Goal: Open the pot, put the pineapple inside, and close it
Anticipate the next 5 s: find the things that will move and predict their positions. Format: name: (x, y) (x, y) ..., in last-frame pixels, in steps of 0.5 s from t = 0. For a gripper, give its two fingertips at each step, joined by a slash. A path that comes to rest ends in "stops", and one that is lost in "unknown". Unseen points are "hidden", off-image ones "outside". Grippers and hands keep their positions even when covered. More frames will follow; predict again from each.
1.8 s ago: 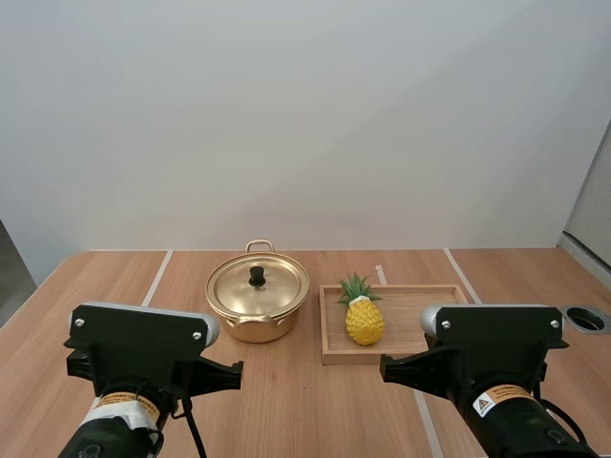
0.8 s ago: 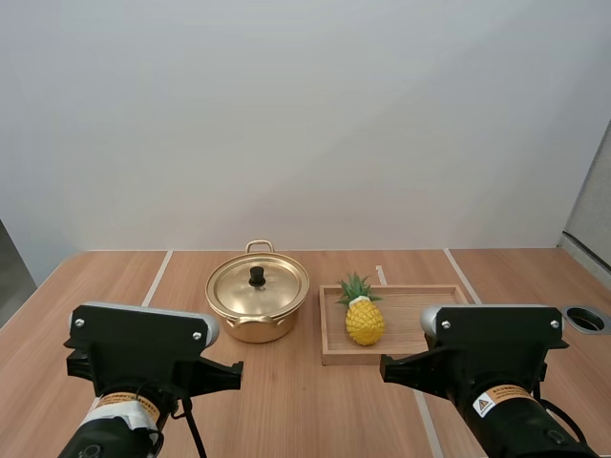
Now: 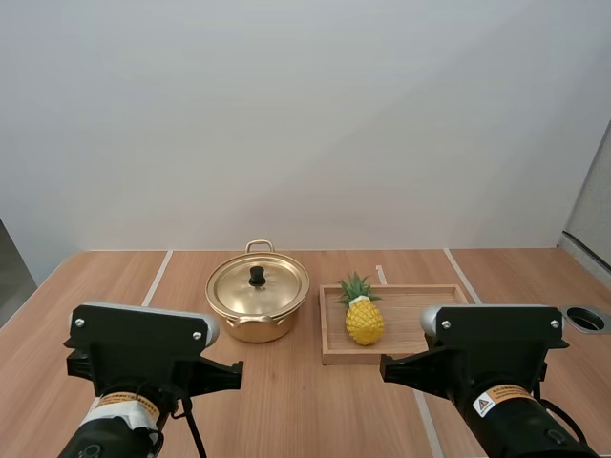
robot's left gripper: (184, 328)/(184, 328) (184, 328)/(184, 328) (185, 325)/(185, 325) (180, 323)/(180, 323) (150, 321)/(209, 318) (170, 229)/(233, 261) (107, 147)/(194, 166) (100, 188)/(174, 196) (149, 204)/(201, 227) (223, 220)/(258, 243) (246, 251)/(275, 269)
robot's right gripper: (434, 333)/(434, 333) (434, 333)/(434, 333) (434, 333)/(434, 333) (430, 334)/(442, 333) (405, 338)/(459, 339) (426, 218)/(503, 198) (436, 231)/(507, 211) (399, 227)/(454, 214) (378, 234)/(430, 228) stops

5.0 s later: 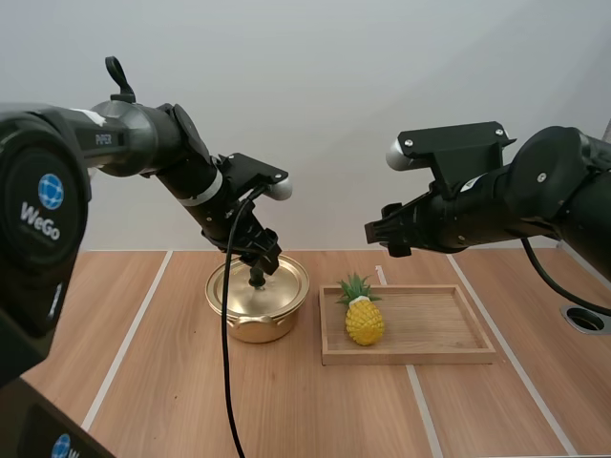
gold pot lid with black knob: (258, 284) (258, 284) (258, 284) (258, 284) (260, 284) (250, 189) hidden hidden hidden hidden hidden
yellow toy pineapple: (362, 312) (362, 312) (362, 312) (362, 312) (362, 312) (362, 312) (362, 312) (362, 312) (362, 312) (365, 308) (357, 223)
robot's left gripper: (246, 251)/(275, 269) (245, 261)/(273, 278) (248, 264)/(273, 280) (248, 271)/(272, 286) (257, 277)/(267, 283) (249, 188)/(260, 196) outside outside outside outside outside
robot's right gripper: (381, 237)/(433, 229) (381, 237)/(433, 229) (381, 237)/(433, 229) (381, 237)/(433, 228) (380, 242)/(432, 233) (379, 245)/(431, 235) (374, 259)/(423, 251) (354, 301)/(395, 297) (347, 327)/(385, 322) (349, 328)/(385, 320) (347, 295)/(379, 288)

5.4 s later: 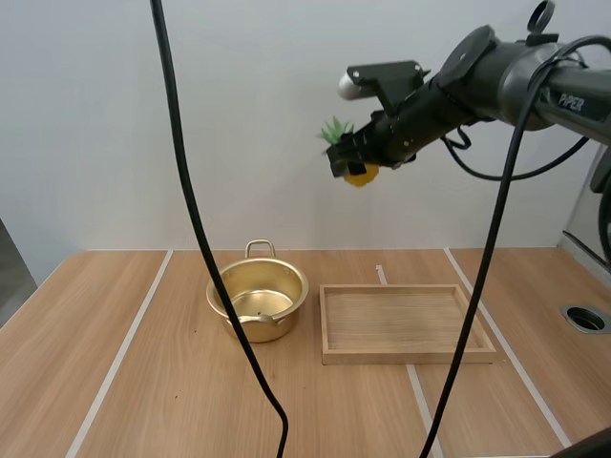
gold pot lid with black knob: hidden hidden hidden hidden hidden hidden hidden hidden (218, 186) (253, 270) (258, 280)
yellow toy pineapple: (351, 155) (307, 114) (256, 214) (265, 267) (264, 282) (263, 296) (259, 301) (261, 301) (261, 301) (261, 301) hidden
robot's left gripper: outside outside outside outside outside outside outside outside (209, 167)/(228, 173) (250, 255)/(262, 261) (254, 270)/(266, 275)
robot's right gripper: (336, 167)/(371, 159) (290, 140)/(323, 129) (250, 242)/(274, 226) (271, 287)/(289, 269) (260, 298)/(281, 284) (261, 307)/(283, 295) (257, 259)/(280, 243) (322, 148)/(357, 129) (400, 88)/(449, 55) (406, 74)/(462, 37) (405, 82)/(460, 47)

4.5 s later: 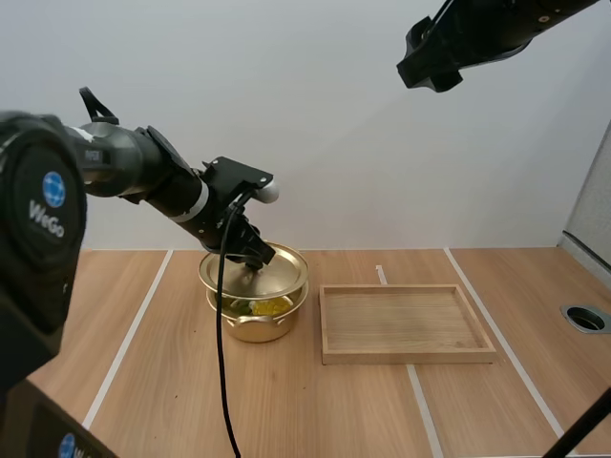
gold pot lid with black knob: (253, 270) (258, 280) stops
robot's left gripper: (250, 255)/(262, 261) (254, 270)/(266, 275) (255, 274)/(266, 280) (222, 180)/(259, 198) outside outside (45, 34)/(153, 33) (143, 231)/(213, 242) (169, 270)/(233, 279) (179, 311)/(239, 315) (167, 319)/(227, 315)
robot's right gripper: (406, 74)/(462, 37) (405, 82)/(460, 47) (405, 82)/(461, 46) (407, 62)/(466, 31) (412, 11)/(481, 9) (397, 9)/(464, 12) (421, 174)/(489, 166) (431, 279)/(493, 269) (387, 324)/(441, 321) (383, 330)/(437, 331) (389, 342)/(444, 340)

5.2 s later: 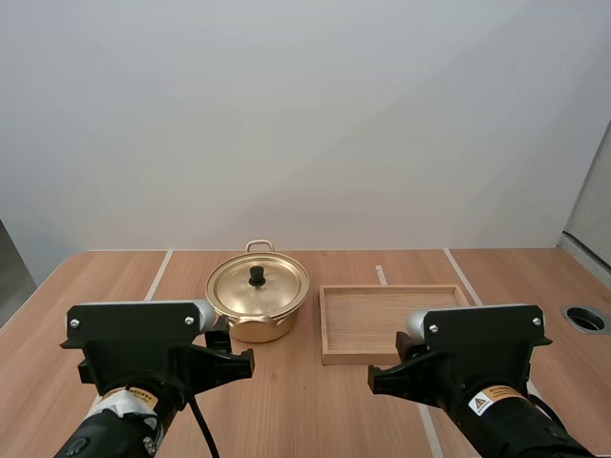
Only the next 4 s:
robot's left gripper: (167, 329)/(226, 325) (167, 335)/(224, 331) (167, 335)/(224, 331) (167, 335)/(224, 331) (161, 330)/(219, 329) (149, 323)/(204, 333) (179, 329)/(179, 329) stops
robot's right gripper: (399, 343)/(434, 341) (415, 342)/(415, 342) (411, 343)/(411, 343) (410, 343)/(410, 343) (425, 344)/(425, 344) (430, 343)/(430, 343) stops

